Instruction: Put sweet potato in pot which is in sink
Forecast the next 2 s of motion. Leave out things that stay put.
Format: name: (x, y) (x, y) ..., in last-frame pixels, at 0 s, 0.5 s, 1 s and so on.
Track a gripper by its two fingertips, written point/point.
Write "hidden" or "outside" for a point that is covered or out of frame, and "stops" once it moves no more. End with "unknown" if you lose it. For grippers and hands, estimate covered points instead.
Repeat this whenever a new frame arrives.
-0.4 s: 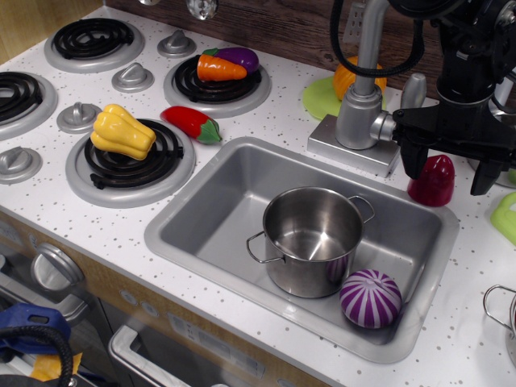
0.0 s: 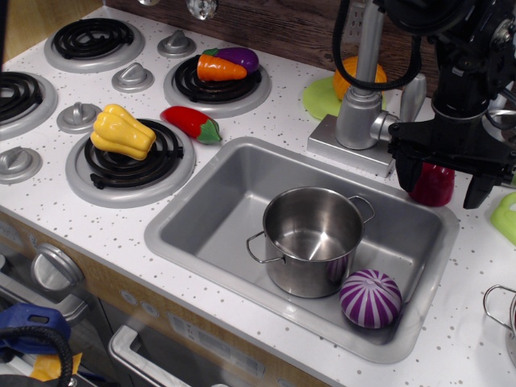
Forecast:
black robot gripper: (406, 191)/(469, 208) (405, 183)/(465, 200) (401, 178)/(458, 197) (410, 185)/(460, 205) (404, 182)/(451, 204)

